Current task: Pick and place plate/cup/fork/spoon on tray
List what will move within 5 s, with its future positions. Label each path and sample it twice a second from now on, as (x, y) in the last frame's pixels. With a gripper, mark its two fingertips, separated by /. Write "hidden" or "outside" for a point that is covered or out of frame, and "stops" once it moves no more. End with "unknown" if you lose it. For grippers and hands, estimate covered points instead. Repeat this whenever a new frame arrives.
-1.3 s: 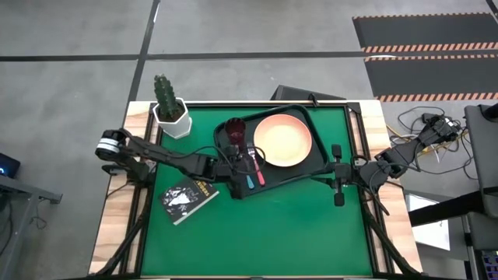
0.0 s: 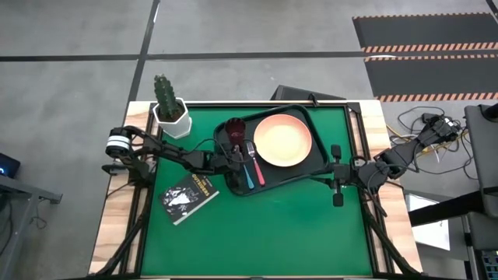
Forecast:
robot's left gripper: (244, 163)/(244, 164) (243, 161)/(244, 162) (245, 160)/(245, 161) (241, 144)/(241, 144) (236, 134)/(237, 135) (242, 143)/(242, 144) (224, 162)/(225, 163) (201, 158)/(201, 159) (195, 158)/(195, 159) (196, 159)/(196, 160) (200, 162)/(200, 163)
robot's right gripper: (309, 178)/(309, 175) (309, 176)/(309, 174) (309, 176)/(309, 174) (309, 176)/(309, 174) (309, 176)/(309, 174) (309, 177)/(309, 175) (313, 178)/(313, 176) (321, 179)/(321, 177) (323, 181)/(323, 181) (319, 186)/(319, 186) (318, 182)/(318, 182)

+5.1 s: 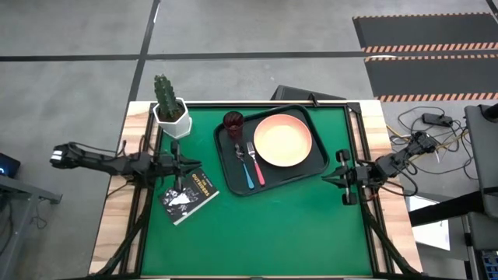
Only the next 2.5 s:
robot's left gripper: (201, 163)/(201, 164) (204, 166)/(204, 167) (206, 168)/(206, 169) (207, 170)/(207, 171) (208, 173)/(208, 174) (208, 174)/(208, 175)
robot's right gripper: (318, 182)/(318, 182) (315, 177)/(315, 177) (312, 159)/(312, 159) stops

